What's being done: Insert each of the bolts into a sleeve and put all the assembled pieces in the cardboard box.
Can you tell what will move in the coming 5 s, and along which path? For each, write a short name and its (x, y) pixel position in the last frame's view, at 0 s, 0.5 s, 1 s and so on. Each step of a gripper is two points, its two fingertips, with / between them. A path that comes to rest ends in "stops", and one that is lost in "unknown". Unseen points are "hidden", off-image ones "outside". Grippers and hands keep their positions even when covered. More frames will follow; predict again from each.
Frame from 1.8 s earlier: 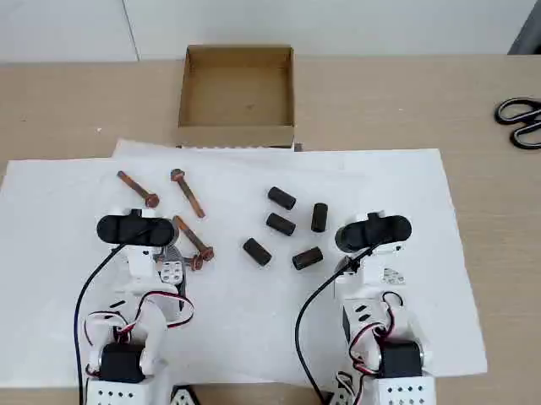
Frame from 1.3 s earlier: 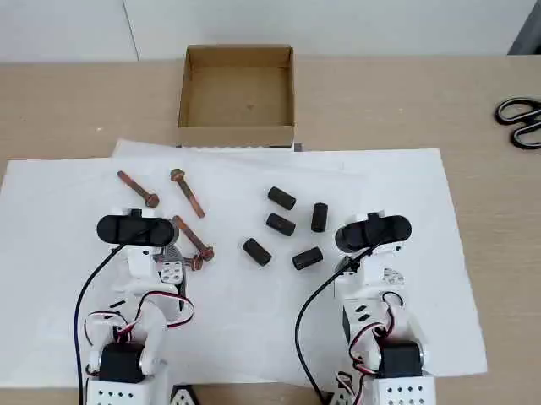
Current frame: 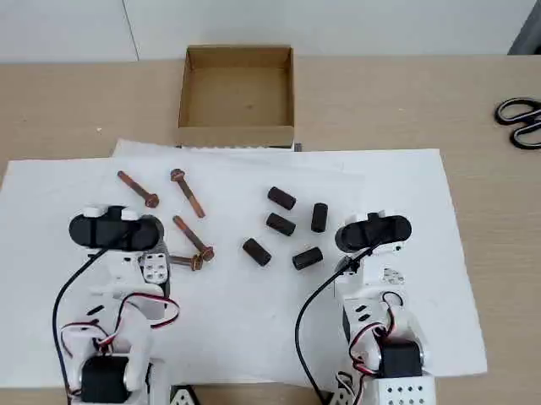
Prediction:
left gripper: (147, 219)/(153, 219) (125, 207)/(132, 207) (103, 195)/(110, 195) (96, 194)/(103, 194) (99, 200)/(105, 200) (101, 206)/(108, 206) (104, 213)/(111, 213) (108, 220)/(115, 220) (109, 221)/(116, 221) (109, 221)/(116, 221) (122, 217)/(130, 216)
right gripper: (344, 231)/(350, 230) (348, 229)/(357, 227) (352, 227)/(363, 225) (345, 225)/(359, 223) (329, 224)/(347, 221) (313, 223)/(335, 220) (310, 221)/(333, 218) (309, 220)/(332, 217) (309, 219)/(331, 217) (310, 219)/(329, 218) (316, 212)/(335, 212)

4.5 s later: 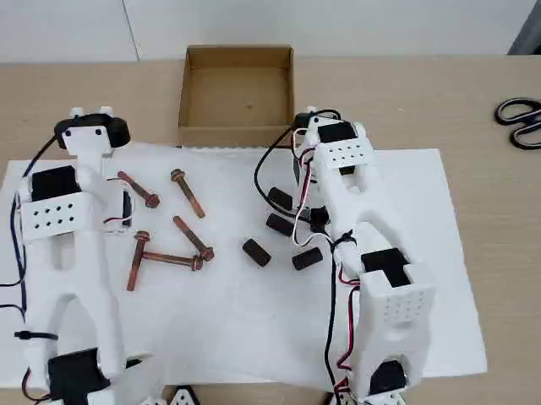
rusty flange bolt: (188, 192) (188, 192) (188, 192) (188, 192) (188, 192) (188, 192) (188, 192) (188, 192) (188, 192) (192, 186) (200, 175)
black cylindrical sleeve: (320, 218) (325, 212) (331, 206) (337, 200) (369, 230) (395, 255) (400, 262) (402, 267) (402, 267) (404, 258) (408, 243)
left gripper: (109, 221)/(116, 221) (122, 217)/(130, 216) (134, 214)/(144, 211) (147, 210)/(158, 207) (158, 198)/(171, 190) (166, 189)/(181, 177) (165, 193)/(184, 178) (167, 194)/(185, 179) (171, 190)/(184, 178) (178, 179)/(189, 171) (188, 165)/(199, 158)
right gripper: (310, 219)/(329, 218) (316, 212)/(335, 212) (322, 206)/(341, 206) (328, 200)/(347, 201) (359, 228)/(378, 232) (386, 252)/(404, 258) (390, 258)/(409, 266) (393, 262)/(412, 270) (393, 262)/(412, 270) (395, 254)/(414, 261) (399, 239)/(417, 246)

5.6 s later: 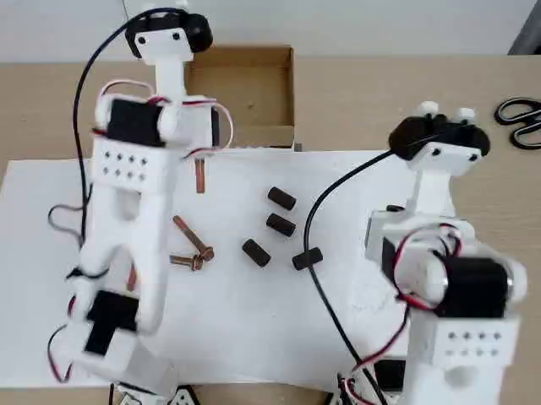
rusty flange bolt: (200, 167) (185, 175) (185, 222) (186, 222) (194, 224) (205, 229) (205, 229) (220, 240) (226, 257) (229, 263) (232, 265)
black cylindrical sleeve: (395, 218) (359, 240) hidden hidden hidden hidden hidden hidden hidden hidden hidden
left gripper: (193, 151)/(205, 151) (176, 170)/(194, 170) (165, 206)/(184, 201) (164, 209)/(184, 201) (172, 213)/(192, 205) (183, 218)/(204, 209) (183, 218)/(204, 209) (198, 229)/(219, 223) (203, 243)/(222, 245) (202, 244)/(223, 247) (203, 238)/(226, 260)
right gripper: (385, 218)/(405, 220) (348, 245)/(370, 241) (270, 251)/(288, 238) (248, 265)/(264, 250) (233, 274)/(249, 258) (230, 275)/(245, 259) (228, 274)/(244, 258) stops

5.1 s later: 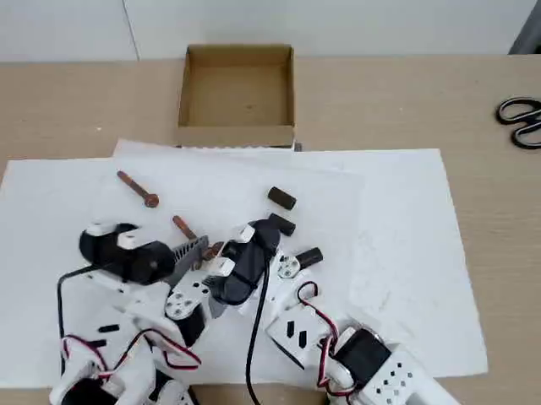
rusty flange bolt: (232, 265) (233, 265) hidden (261, 142) hidden hidden hidden hidden hidden (281, 100) (281, 100)
black cylindrical sleeve: hidden hidden hidden (260, 128) (254, 89) hidden hidden hidden hidden (281, 94) (281, 94)
left gripper: (203, 237)/(227, 263) (189, 230)/(196, 232) (154, 220)/(160, 220) (164, 219)/(170, 219) (164, 219)/(170, 219) (164, 219)/(170, 219) (164, 219)/(170, 219) (164, 219)/(170, 219) (149, 218)/(155, 218) (134, 217)/(140, 216) (128, 216)/(134, 215)
right gripper: (226, 273)/(241, 256) (232, 265)/(248, 250) (257, 216)/(275, 205) (250, 134)/(269, 124) (245, 96)/(263, 87) (243, 103)/(262, 92) (247, 89)/(272, 77) (270, 104)/(293, 96) (262, 159)/(285, 150) (254, 215)/(276, 203) (251, 254)/(272, 240)

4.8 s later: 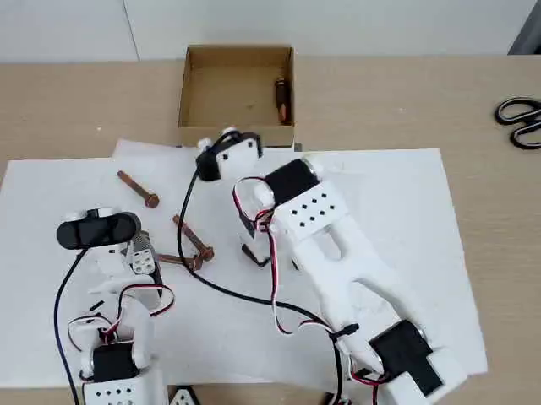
black cylindrical sleeve: (257, 251) hidden hidden hidden hidden (265, 228) (309, 221) (353, 232) (372, 255) (385, 267) (391, 268)
left gripper: (128, 216)/(134, 215) (128, 216)/(134, 215) (128, 216)/(134, 215) (128, 216)/(134, 215) (131, 216)/(137, 215) (135, 217)/(141, 216) (141, 224)/(147, 223) (125, 216)/(131, 216) (115, 219)/(124, 220) (122, 237)/(138, 241) (127, 242)/(147, 248)
right gripper: (251, 251)/(273, 238) (251, 259)/(271, 243) (249, 261)/(267, 244) (250, 259)/(264, 245) (253, 249)/(267, 235) (257, 236)/(272, 223) (301, 226)/(318, 216) (344, 235)/(362, 228) (363, 258)/(382, 252) (375, 269)/(394, 264) (381, 270)/(400, 266)

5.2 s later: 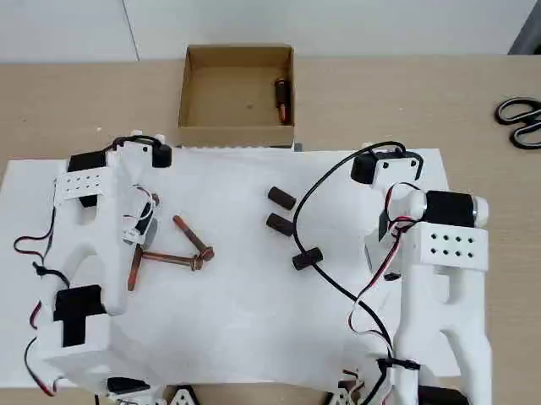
rusty flange bolt: (137, 259) (134, 258) (135, 247) (141, 226) (150, 208) (152, 211) (169, 223) (188, 224) (199, 231) stops
black cylindrical sleeve: (391, 268) (391, 268) (391, 268) hidden (316, 242) hidden hidden hidden hidden hidden hidden
left gripper: (128, 240)/(148, 246) (130, 243)/(145, 247) (133, 233)/(146, 237) (139, 212)/(153, 215) (145, 196)/(160, 196) (139, 199)/(157, 194) (145, 210)/(165, 200) (163, 216)/(182, 204) (173, 222)/(193, 209) stops
right gripper: (381, 270)/(400, 266) (381, 270)/(400, 266) (379, 264)/(398, 260) (361, 254)/(380, 249) (322, 249)/(342, 242) (278, 255)/(296, 244) (234, 273)/(249, 257) (228, 276)/(243, 259) stops

